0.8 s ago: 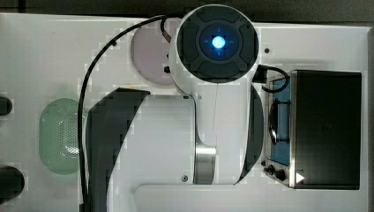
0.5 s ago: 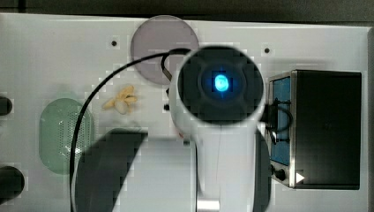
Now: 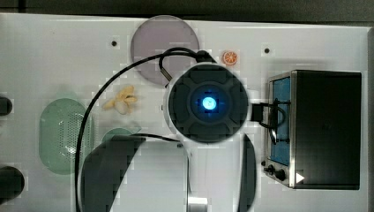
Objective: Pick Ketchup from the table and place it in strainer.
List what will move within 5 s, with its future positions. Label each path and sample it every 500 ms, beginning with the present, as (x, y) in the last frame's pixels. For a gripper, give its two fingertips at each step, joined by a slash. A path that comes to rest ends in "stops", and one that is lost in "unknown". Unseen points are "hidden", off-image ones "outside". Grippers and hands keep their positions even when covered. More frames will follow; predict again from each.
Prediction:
red ketchup bottle: hidden hidden (182, 122) (182, 122) (182, 122) (182, 122) (181, 120) (152, 113) (117, 113) (67, 138) (61, 144)
gripper: (208, 126)/(181, 97) (204, 129)/(176, 115) (205, 125)/(177, 125) (199, 123)/(174, 126) (197, 128)/(174, 133) (195, 124)/(178, 127) (197, 127)/(180, 130) (191, 115)/(169, 119) (123, 120)/(99, 123) (71, 147)/(48, 150) (62, 154)/(40, 154)

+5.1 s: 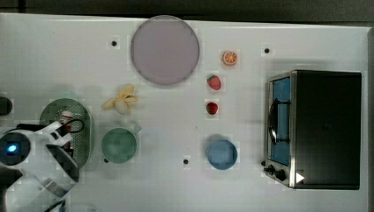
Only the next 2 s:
red ketchup bottle: (63, 144) (70, 140) stops
gripper: (67, 153)/(44, 152) (79, 149)/(52, 145) (75, 144)/(42, 129) (133, 131)/(102, 104) (241, 134)/(218, 100)

